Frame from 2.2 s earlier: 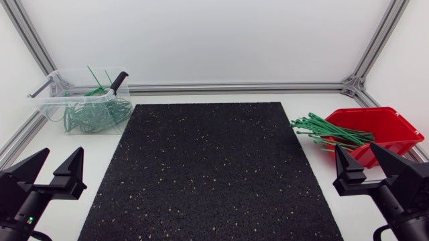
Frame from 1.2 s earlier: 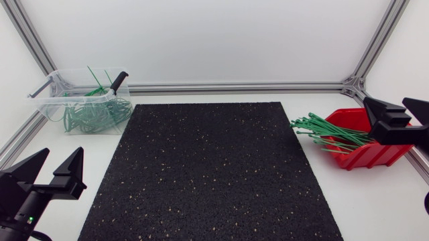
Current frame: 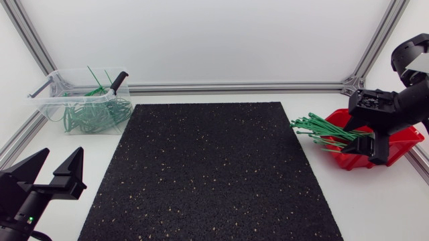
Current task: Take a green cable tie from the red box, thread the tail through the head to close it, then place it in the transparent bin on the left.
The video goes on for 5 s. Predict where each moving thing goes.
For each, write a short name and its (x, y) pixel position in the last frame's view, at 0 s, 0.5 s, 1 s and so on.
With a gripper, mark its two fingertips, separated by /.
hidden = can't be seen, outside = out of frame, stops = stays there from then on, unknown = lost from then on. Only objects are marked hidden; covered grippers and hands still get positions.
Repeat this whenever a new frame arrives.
green cable tie: (348, 153) (348, 151) (348, 149) (348, 147) (348, 131) (322, 105) (257, 111) (209, 129) (191, 149) (202, 180) (210, 193)
robot's right gripper: (340, 153)/(344, 130) (333, 163)/(332, 148) (329, 160)/(328, 151) (330, 157)/(329, 155) (333, 131)/(333, 131) (300, 79)/(300, 79) (239, 56)/(239, 56) (207, 83)/(207, 83) (184, 98)/(184, 98) (216, 136)/(217, 136) (238, 141)/(249, 138)

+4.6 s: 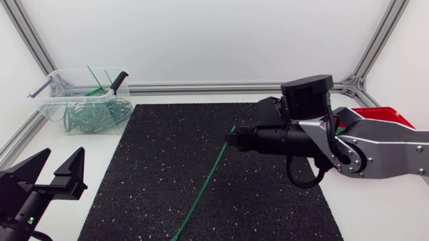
green cable tie: (206, 183) (210, 195) (210, 195) (210, 195) (210, 195) (210, 196) (210, 204) (213, 207) (222, 190) (225, 172) (220, 157)
robot's left gripper: (52, 150)/(87, 149) (51, 150)/(87, 149) (51, 150)/(87, 149) (51, 150)/(87, 149) (51, 150)/(87, 149) (52, 150)/(88, 149) (52, 150)/(88, 149) (53, 150)/(88, 149) (60, 149)/(95, 150) (60, 143)/(93, 145) (90, 135)/(115, 136)
robot's right gripper: (221, 138)/(224, 138) (239, 135)/(251, 131) (209, 174)/(219, 148) (196, 226)/(192, 187) outside/(178, 218) outside/(174, 231) outside/(171, 235) outside/(175, 238) (177, 223)/(176, 221) (178, 168)/(178, 166) (175, 132)/(175, 132)

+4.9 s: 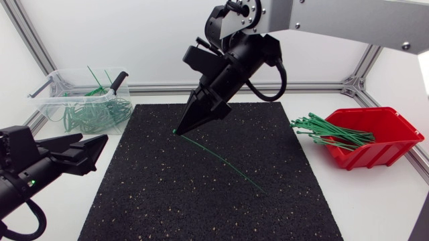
green cable tie: (221, 158) (215, 153) (208, 147) (202, 145) (195, 147) (189, 150) (186, 151) (187, 151) (184, 150) (182, 145) (183, 150)
robot's left gripper: (81, 136)/(109, 138) (116, 129)/(136, 137) (146, 123)/(152, 144) (160, 116)/(161, 142) (168, 119)/(166, 144) (166, 122)/(162, 141) (162, 124)/(161, 133) (161, 126)/(161, 129) (158, 124)/(158, 124) (158, 119)/(158, 119) (165, 123)/(165, 123)
robot's right gripper: (175, 136)/(175, 135) (174, 108)/(174, 107) (167, 103)/(167, 103) (162, 102)/(162, 102) (152, 108)/(152, 108) (147, 116)/(146, 115) (147, 116)/(146, 115) (149, 120)/(149, 119) (157, 115)/(152, 110) (178, 125)/(174, 118) (183, 139)/(183, 126)

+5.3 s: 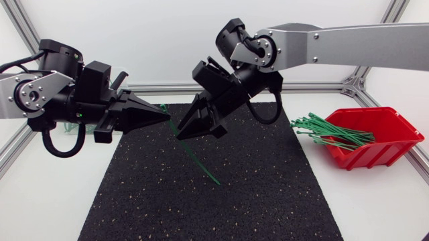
green cable tie: (187, 147) (188, 146) (188, 147) (180, 144) (182, 159) (181, 160) (179, 160) (178, 158) (176, 154) (174, 149) (172, 150)
robot's left gripper: (170, 120)/(170, 120) (171, 117)/(171, 117) (172, 117)/(172, 117) (173, 112)/(170, 119) (171, 106)/(167, 114) (172, 107)/(169, 112) (173, 105)/(171, 110) (173, 107)/(172, 109) (174, 108)/(174, 109) (174, 95)/(174, 95) (176, 106)/(176, 106)
robot's right gripper: (176, 141)/(177, 130) (170, 127)/(171, 119) (168, 129)/(168, 129) (164, 120)/(164, 120) (167, 121)/(167, 121) (166, 118)/(166, 118) (165, 122)/(165, 122) (165, 122)/(165, 122) (165, 123)/(165, 123) (187, 124)/(194, 117) (209, 145)/(215, 117)

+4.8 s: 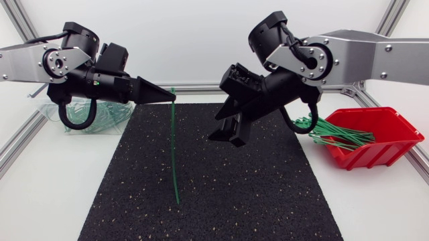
green cable tie: (173, 147) (172, 156) (171, 164) (171, 168) (171, 170) (170, 173) (168, 176) (167, 177) (166, 175) (163, 167) (164, 165)
robot's left gripper: (176, 100)/(176, 100) (179, 108)/(179, 108) (182, 111)/(182, 111) (186, 115)/(186, 115) (186, 118)/(186, 118) (186, 120)/(186, 120) (186, 122)/(186, 122) (186, 123)/(186, 123) (183, 123)/(183, 123) (179, 112)/(179, 112) (180, 112)/(180, 112)
robot's right gripper: (206, 140)/(214, 120) (211, 151)/(211, 115) (198, 154)/(191, 115) (184, 169)/(171, 134) (184, 167)/(168, 147) (182, 164)/(163, 151) (182, 159)/(165, 152) (176, 169)/(158, 164) (163, 190)/(154, 188) (155, 203)/(146, 202) (157, 208)/(149, 206)

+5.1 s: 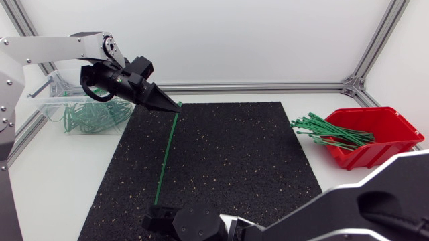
green cable tie: (164, 165) (166, 164) (167, 163) (169, 161) (170, 159) (169, 159) (171, 160) (180, 160) (187, 159) (192, 158) (200, 158)
robot's left gripper: (180, 112)/(180, 112) (182, 113)/(182, 113) (183, 114)/(183, 114) (188, 108)/(188, 108) (188, 107)/(188, 107) (187, 106)/(187, 106) (187, 107)/(187, 107) (184, 108)/(184, 108) (182, 116)/(182, 116) (185, 121)/(185, 121) (189, 118)/(189, 118)
robot's right gripper: (157, 207)/(150, 206) (157, 198)/(149, 196) (169, 190)/(162, 188) (165, 173)/(158, 170) (163, 186)/(156, 184) (159, 200)/(152, 199) (158, 203)/(153, 202) (164, 190)/(164, 190) (159, 185)/(159, 185) (179, 198)/(179, 198) (187, 203)/(187, 203)

